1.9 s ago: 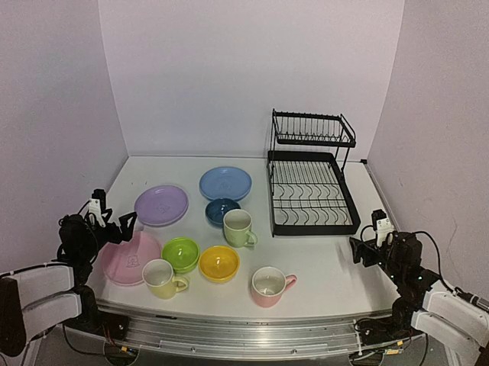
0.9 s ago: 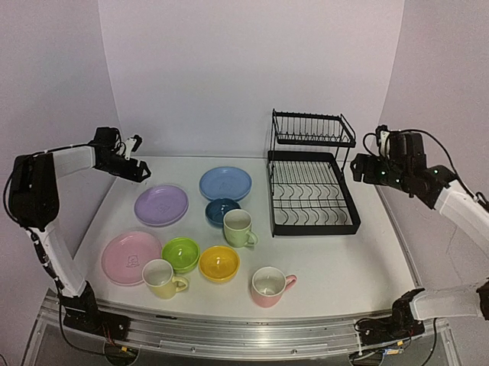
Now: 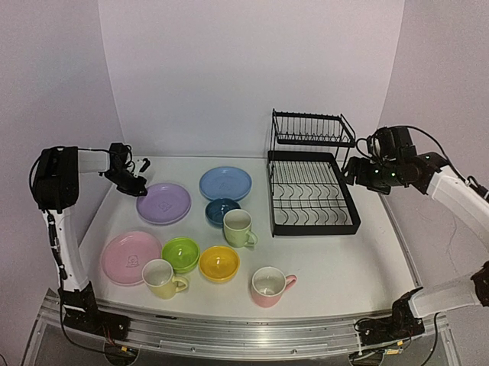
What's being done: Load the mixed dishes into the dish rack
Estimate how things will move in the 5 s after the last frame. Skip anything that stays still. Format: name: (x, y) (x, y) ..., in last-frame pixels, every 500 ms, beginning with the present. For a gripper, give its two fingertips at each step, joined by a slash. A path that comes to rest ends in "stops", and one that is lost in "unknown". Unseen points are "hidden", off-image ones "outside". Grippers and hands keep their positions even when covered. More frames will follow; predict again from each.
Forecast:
purple plate: (164, 204) (155, 165) (194, 122) (223, 122) (232, 127) (247, 119) (311, 93) (349, 85) (337, 97) (336, 101) (336, 105)
robot's left gripper: (144, 194)/(144, 194) (134, 153)/(134, 154) (176, 114)/(177, 114) (208, 116)/(209, 116) (209, 113)/(209, 113) (208, 107)/(217, 107) (183, 93)/(196, 95) (183, 97)/(196, 99) (176, 102)/(188, 102) stops
robot's right gripper: (342, 174)/(366, 182) (322, 133)/(345, 146) (258, 82)/(276, 101) (248, 107)/(259, 119) (259, 128)/(260, 129) (272, 125)/(273, 125) (345, 79)/(345, 79) (364, 82)/(365, 82) (347, 96)/(347, 96) (356, 98)/(357, 98) (356, 103)/(356, 103)

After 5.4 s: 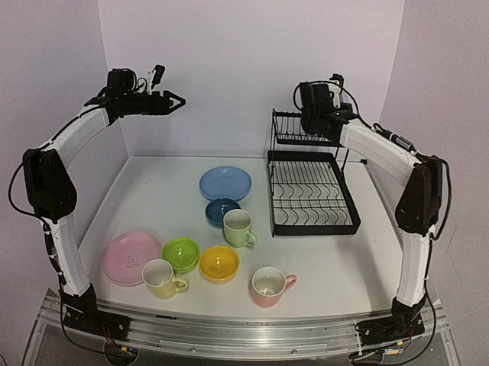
robot's left gripper: (172, 103)/(184, 103) (172, 103)/(183, 102) (169, 103)/(180, 102) (169, 104)/(180, 103) (168, 104)/(180, 103) (168, 105)/(179, 103) (167, 104)/(179, 103) (167, 105)/(179, 103) (184, 135)/(197, 137) (197, 181)/(211, 184) (202, 182)/(211, 184)
robot's right gripper: (350, 111)/(351, 111) (346, 111)/(346, 111) (345, 111)/(345, 111) (344, 114)/(344, 114) (340, 117)/(344, 116) (336, 117)/(348, 116) (332, 117)/(355, 116) (329, 101)/(358, 100) (322, 80)/(355, 86) (313, 98)/(345, 105) (313, 98)/(345, 106)

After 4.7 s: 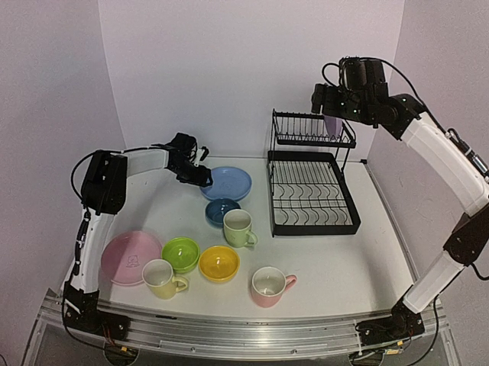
light blue plate: (225, 184) (219, 181) (213, 172) (206, 121) (223, 110) (242, 103) (271, 88) (293, 76) hidden hidden hidden
dark blue bowl: (222, 213) (213, 221) (205, 227) stops
robot's left gripper: (197, 181)/(211, 184) (205, 184)/(207, 185) (188, 171)/(189, 171) (184, 117)/(184, 117) (206, 98)/(207, 98) (208, 100)/(208, 100) (196, 99)/(207, 99) (185, 98)/(197, 98) (182, 99)/(194, 99) (181, 103)/(193, 103) (180, 103)/(192, 103)
robot's right gripper: (313, 98)/(345, 105) (313, 99)/(345, 106) (314, 99)/(345, 108) (286, 83)/(308, 95) (246, 97)/(260, 107) (256, 106)/(259, 108) (290, 107)/(291, 107) (318, 69)/(319, 69) (326, 76)/(327, 75) (330, 83)/(331, 83) (327, 93)/(328, 93)

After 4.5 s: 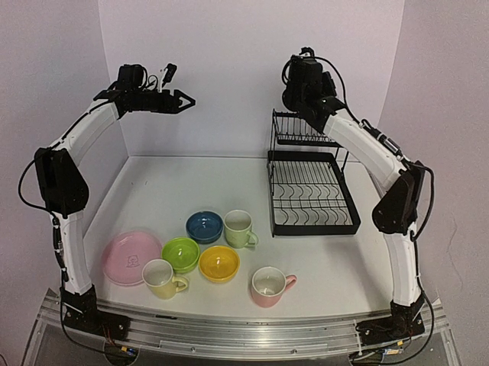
robot's left gripper: (181, 103)/(193, 103) (180, 103)/(192, 103) (179, 104)/(192, 104) (179, 105)/(191, 105) (178, 106)/(190, 105) (177, 106)/(189, 106) (177, 108)/(189, 107) (176, 108)/(189, 107) (176, 108)/(188, 107) (176, 110)/(188, 110) (175, 149)/(187, 151)
robot's right gripper: (330, 83)/(331, 83) (327, 93)/(328, 93) (328, 98)/(329, 98) (327, 100)/(328, 100) (326, 103)/(327, 103) (325, 105)/(326, 105) (322, 107)/(327, 106) (319, 105)/(330, 103) (313, 106)/(326, 103) (309, 100)/(332, 93) (309, 82)/(337, 75)

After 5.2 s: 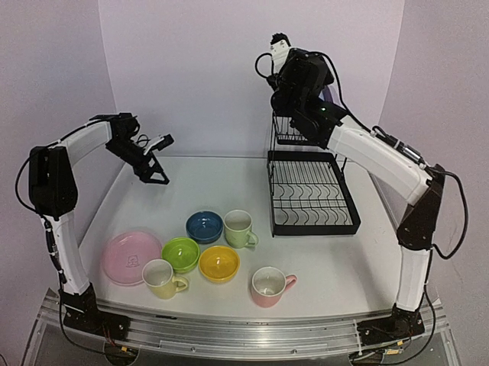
pink plate: (131, 258) (130, 254) (132, 246) (143, 200) (168, 149) (193, 146) (210, 132) (257, 92) (274, 85) (301, 96) (302, 100)
robot's left gripper: (162, 171)/(167, 182) (129, 216)/(131, 233) (129, 224)/(131, 232) (130, 188)/(130, 188) (153, 120)/(153, 121) (176, 126)/(176, 126) (176, 117)/(184, 126) (158, 92)/(173, 102) (155, 92)/(171, 102) stops
robot's right gripper: (289, 76)/(322, 63) (240, 116)/(268, 96) (233, 129)/(261, 114) (231, 130)/(260, 126) (209, 125)/(233, 131) (208, 133)/(216, 137) (229, 140)/(229, 140) (289, 89)/(290, 89) (304, 87)/(305, 87) (310, 91)/(310, 90) (315, 92)/(316, 92)

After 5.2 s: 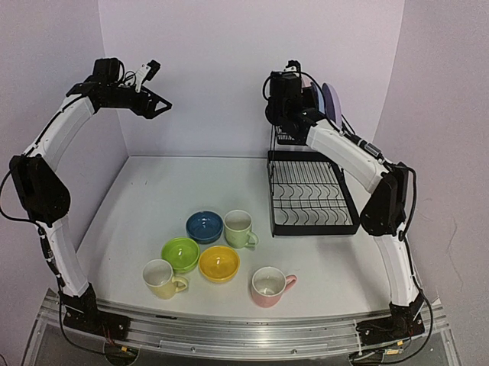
pink plate: (303, 102) (301, 102) (299, 104) (298, 107) (300, 105) (303, 103) (302, 106) (298, 108) stops
robot's right gripper: (314, 95)/(315, 95) (311, 94)/(312, 94) (308, 100)/(309, 100) (306, 102)/(307, 102) (308, 102)/(308, 102) (312, 99)/(313, 99) (310, 102)/(311, 103) (308, 106)/(308, 106) (303, 106)/(309, 107) (298, 106)/(310, 108) (293, 102)/(312, 105)

